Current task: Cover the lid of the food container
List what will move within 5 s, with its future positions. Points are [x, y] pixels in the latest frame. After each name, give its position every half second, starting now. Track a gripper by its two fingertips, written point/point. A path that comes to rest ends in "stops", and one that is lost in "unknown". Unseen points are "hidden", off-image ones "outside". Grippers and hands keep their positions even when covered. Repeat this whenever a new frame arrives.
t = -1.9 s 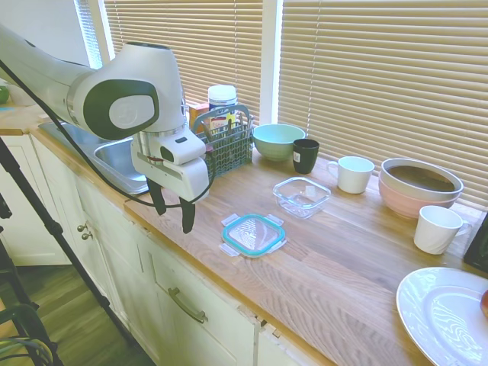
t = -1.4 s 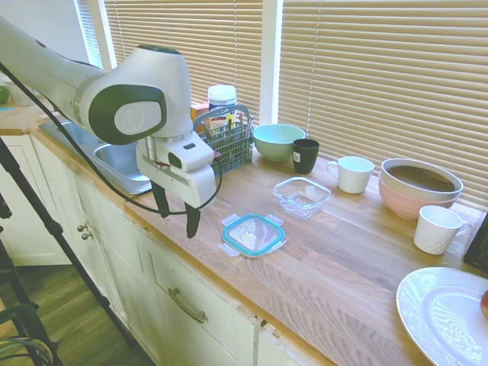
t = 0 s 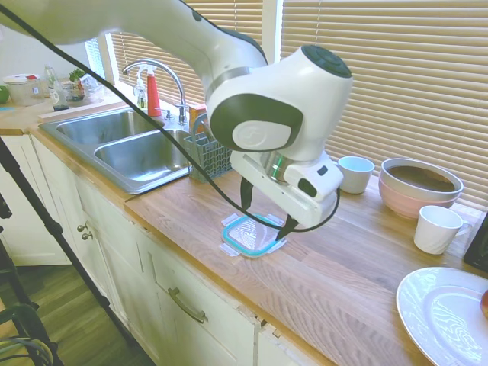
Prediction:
clear lid with teal rim: [253, 235] [253, 235] [253, 235] [252, 234] [251, 233] [248, 232] [247, 231] [246, 230] [246, 224] [259, 221] [284, 218]
gripper: [278, 235]/[250, 210] [289, 241]/[264, 216] [288, 249]/[265, 223] [281, 244]/[259, 218] [281, 246]/[259, 219] [277, 245]/[264, 228] [271, 241]/[267, 236] [271, 236]/[271, 236] [266, 207]/[266, 207] [272, 195]/[272, 195] [292, 190]/[292, 190]

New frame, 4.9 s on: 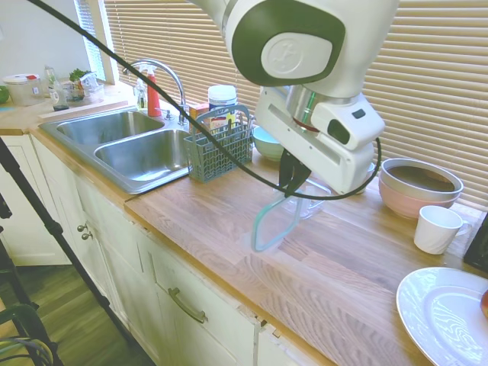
clear lid with teal rim: [277, 222] [305, 209] [327, 192] [339, 172] [348, 165] [338, 168] [323, 172] [313, 176] [307, 177] stops
gripper: [285, 192]/[285, 192] [315, 179]/[315, 179] [339, 157]/[339, 157] [350, 138]/[350, 138] [363, 127]/[363, 127] [350, 137]/[350, 137] [326, 141]/[326, 141] [311, 143]/[311, 143] [297, 147]/[297, 147] [299, 146]/[299, 146] [303, 149]/[303, 149]

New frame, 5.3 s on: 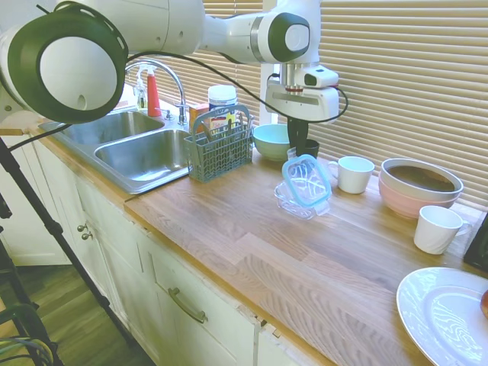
clear lid with teal rim: [307, 181] [306, 181] [304, 181] [306, 179] [306, 181] [306, 186] [307, 190] [308, 191] [309, 191] stops
gripper: [300, 149]/[300, 149] [298, 151]/[298, 151] [296, 150]/[296, 150] [297, 148]/[297, 148] [296, 154]/[296, 154] [294, 163]/[294, 163] [293, 170]/[293, 170] [293, 170]/[293, 170] [293, 170]/[293, 170] [296, 172]/[290, 171] [300, 157]/[284, 153]

